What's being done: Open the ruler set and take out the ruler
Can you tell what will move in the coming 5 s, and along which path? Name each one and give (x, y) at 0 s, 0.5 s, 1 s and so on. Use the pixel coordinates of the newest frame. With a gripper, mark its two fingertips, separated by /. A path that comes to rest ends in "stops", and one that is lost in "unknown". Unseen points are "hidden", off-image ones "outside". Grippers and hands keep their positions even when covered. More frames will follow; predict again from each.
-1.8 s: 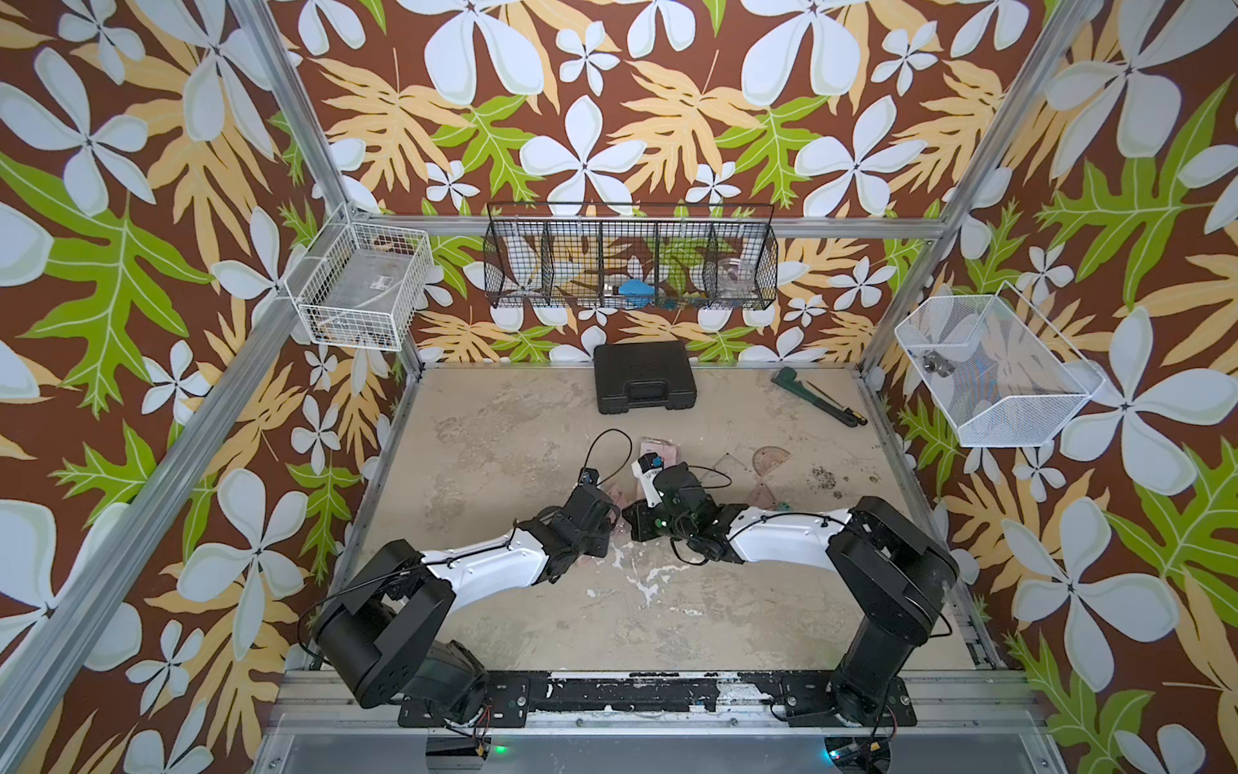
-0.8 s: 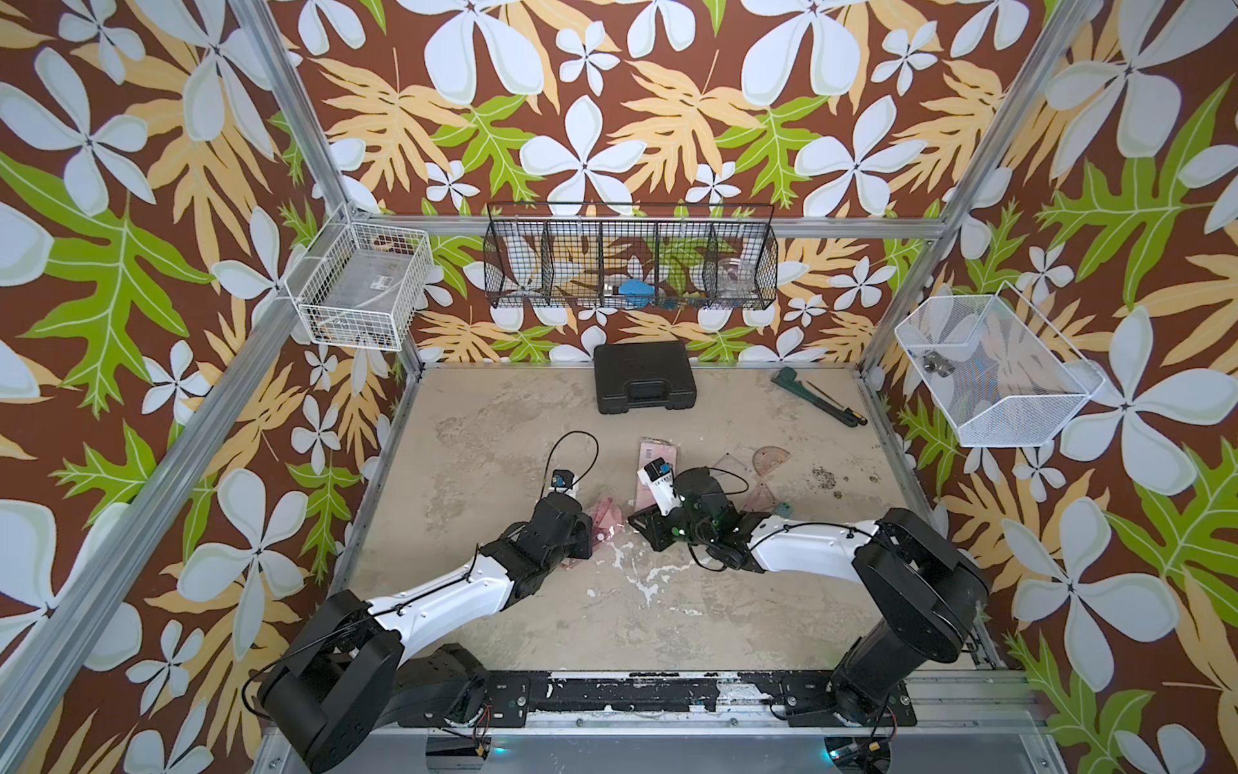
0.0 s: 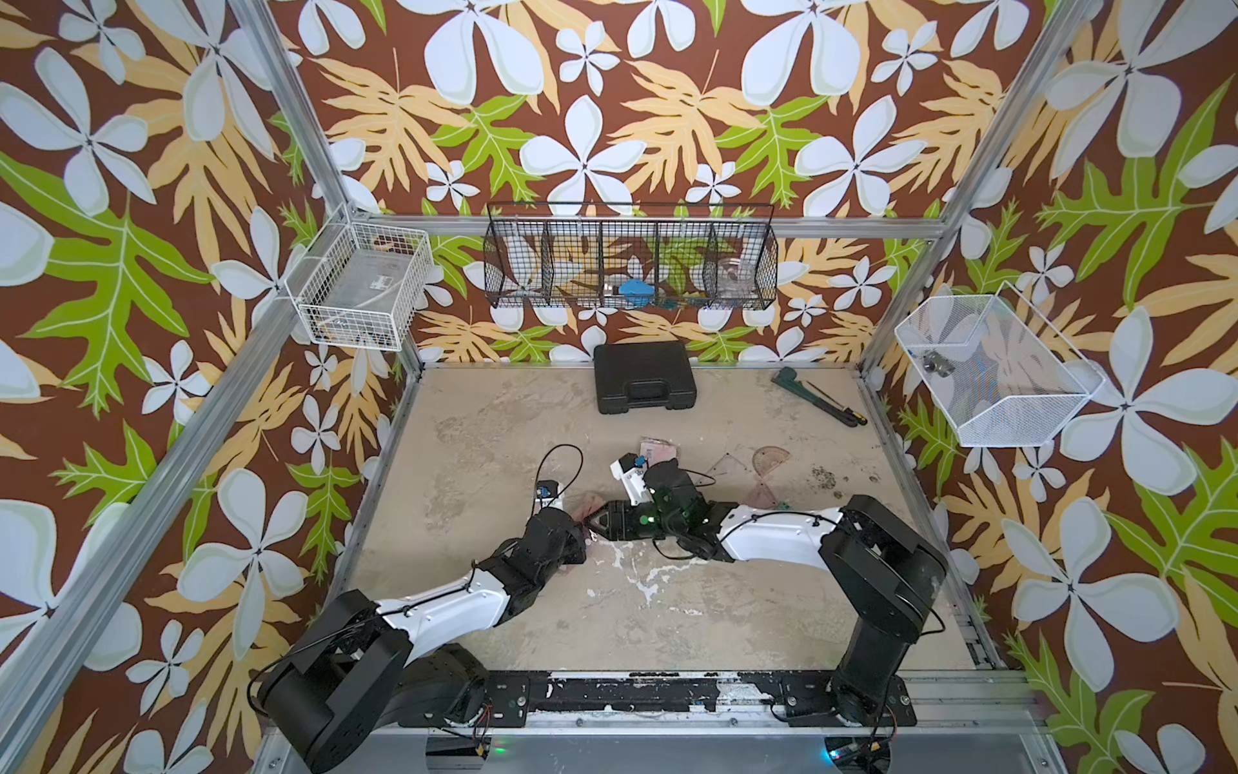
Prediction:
robot's left gripper: (573, 526)/(576, 526) (570, 524)/(573, 524) (568, 521)/(571, 521) (576, 518)/(578, 518) (595, 539)/(597, 540) (594, 542)/(596, 542) (586, 537)/(588, 537) stops
robot's right gripper: (586, 522)/(601, 522) (598, 525)/(608, 526) (606, 528)/(607, 528) (601, 527)/(605, 525) (606, 515)/(614, 513) (618, 526)/(624, 523) (601, 537)/(601, 536) (608, 548)/(609, 548) (617, 557)/(617, 557) (594, 534)/(598, 534) (585, 535)/(591, 535)

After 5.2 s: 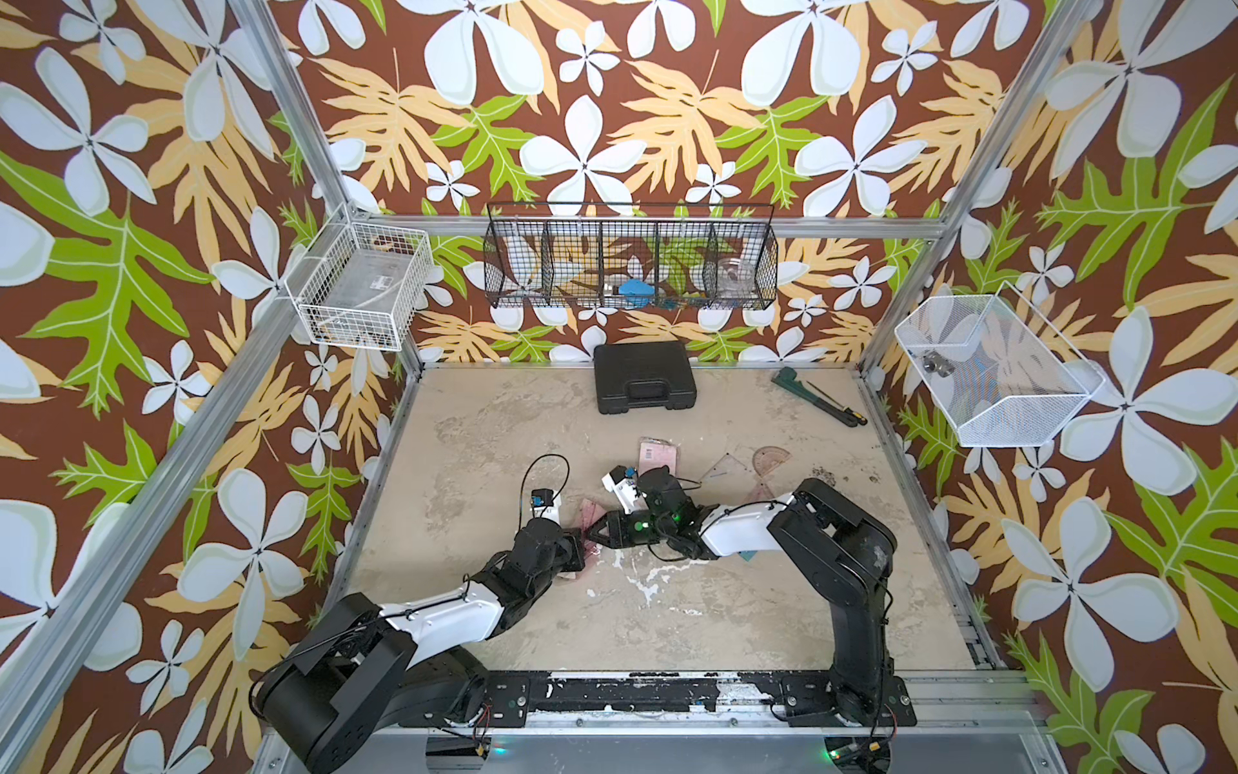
pink plastic pouch: (584, 532) (583, 531) (581, 526) (575, 514) (559, 503) stops
pink straight ruler: (582, 544) (581, 544) (583, 542) (597, 539) (618, 541) (628, 545) (626, 544) (601, 517) (592, 506) stops
pink triangle ruler: hidden hidden hidden hidden (620, 556) (626, 559) (617, 555) hidden (584, 509) (585, 510) hidden
robot's left gripper: (579, 532)/(581, 532) (577, 531)/(579, 530) (576, 528)/(578, 528) (568, 522)/(570, 522) (552, 515)/(555, 514) (536, 512)/(539, 511) stops
robot's right gripper: (584, 535)/(591, 535) (584, 532)/(589, 532) (584, 527)/(584, 527) (600, 523)/(601, 523) (614, 525)/(614, 525) (617, 511)/(625, 510) (630, 551)/(645, 538) (599, 510)/(602, 508) (610, 494)/(625, 490) (602, 516)/(616, 510) (591, 500)/(602, 494)

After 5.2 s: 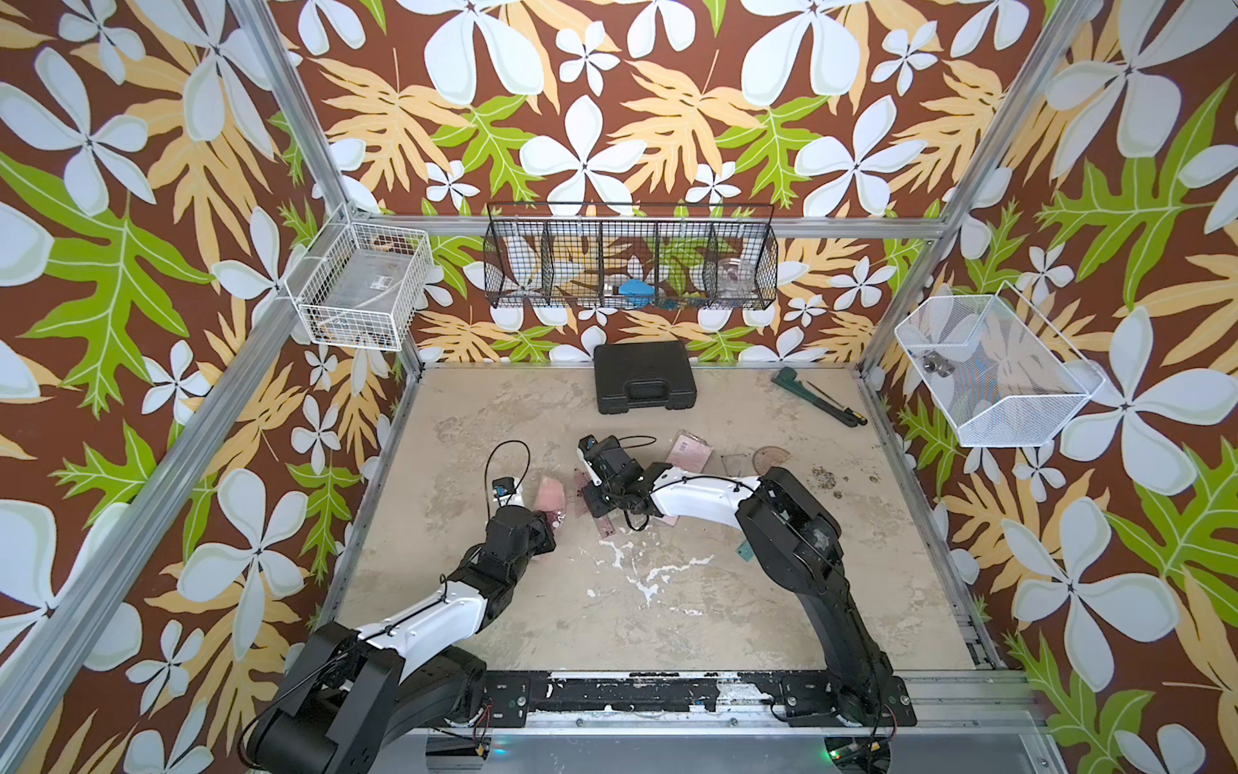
pink plastic pouch: (549, 501) (549, 501) (550, 501) (552, 502) (557, 505) (565, 505) (563, 503) (567, 504) (572, 505) (578, 507) (584, 512)
robot's left gripper: (539, 514)/(541, 514) (539, 512)/(541, 511) (539, 512)/(541, 511) (544, 513)/(546, 512) (549, 516)/(551, 516) (552, 515)/(554, 514) (553, 512)/(555, 512) (564, 512)/(567, 512) (572, 512)/(575, 512) stops
robot's right gripper: (594, 494)/(597, 493) (616, 488)/(618, 488) (619, 476)/(621, 475) (628, 468)/(646, 462) (618, 492)/(619, 492) (563, 522)/(563, 522) (567, 528)/(575, 524) (564, 528)/(572, 524) (578, 503)/(589, 497) (583, 520)/(590, 512) (594, 539)/(594, 539)

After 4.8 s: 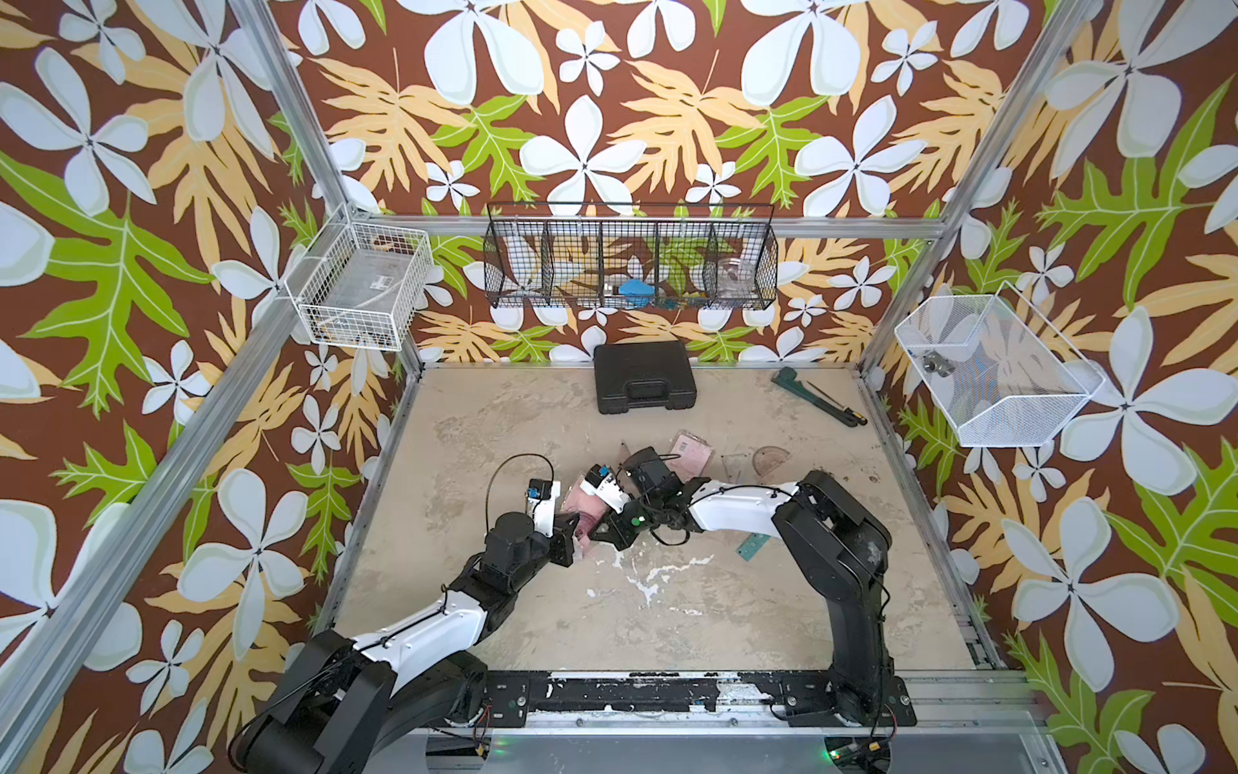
robot's right gripper: (589, 537)/(590, 536) (607, 544)/(608, 543) (593, 513)/(598, 509) (582, 512)/(591, 507) (595, 530)/(605, 524) (593, 528)/(599, 525) (591, 521)/(595, 520) (599, 511)/(608, 506) (609, 520)/(614, 518) (604, 533)/(609, 532) (601, 534)/(601, 534)

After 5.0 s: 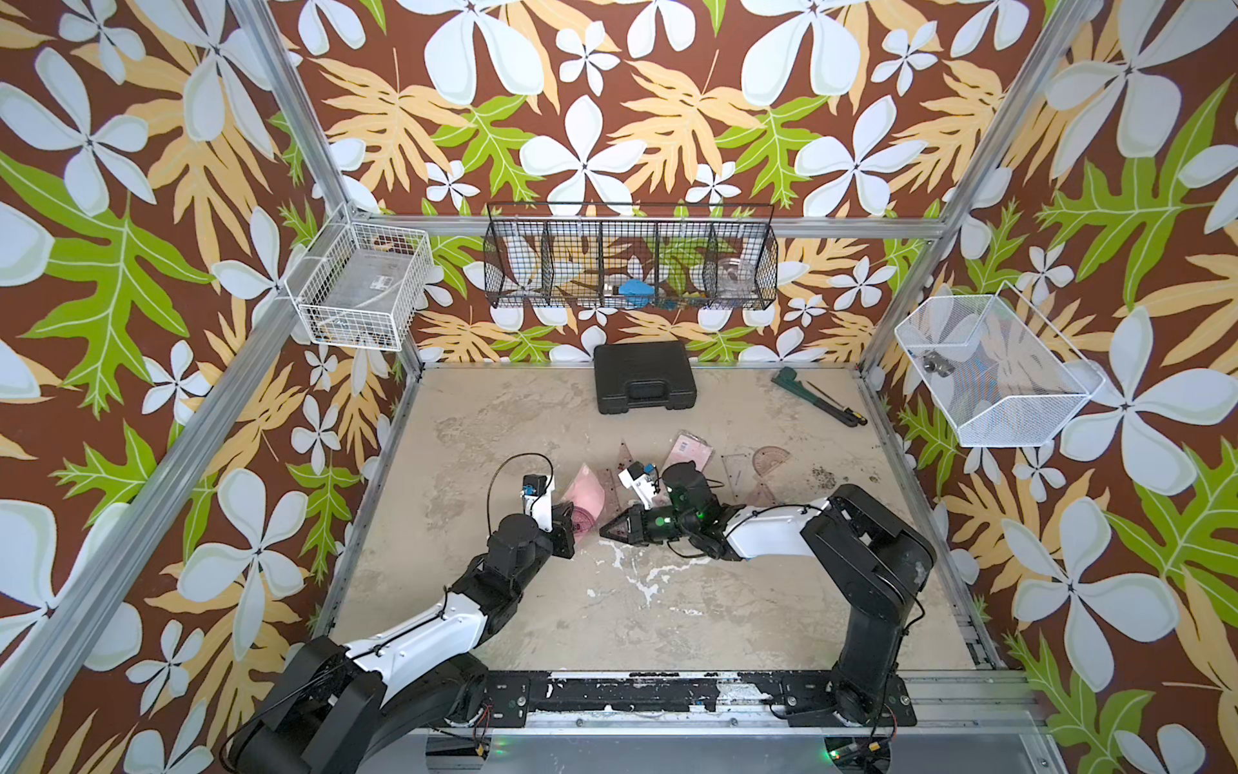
pink protractor: hidden hidden hidden hidden hidden hidden hidden (588, 521) (607, 491) (607, 468) (594, 452)
robot's right gripper: (601, 534)/(601, 534) (614, 531)/(614, 530) (603, 526)/(604, 526) (605, 522)/(615, 518) (596, 528)/(605, 525) (595, 536)/(604, 534) (589, 539)/(595, 538) (597, 530)/(597, 530) (625, 514)/(625, 514) (620, 465)/(621, 465) (605, 448)/(615, 451)

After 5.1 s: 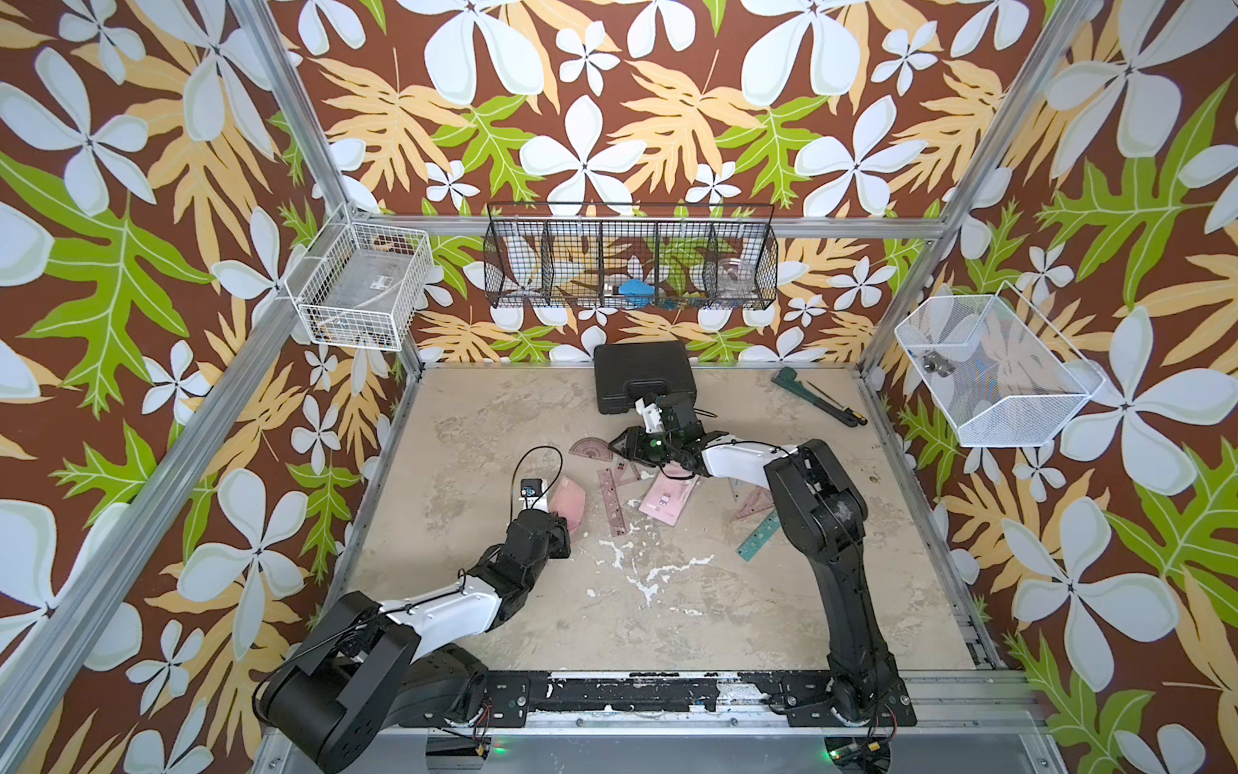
robot's right gripper: (607, 446)/(620, 451) (599, 507)/(606, 504) (569, 526)/(576, 521) (574, 536)/(580, 533) (574, 534)/(579, 532) (576, 529)/(580, 528) (576, 533)/(577, 532) (581, 538)/(582, 537) (572, 526)/(576, 524) (568, 536)/(574, 533) (566, 547)/(566, 546)

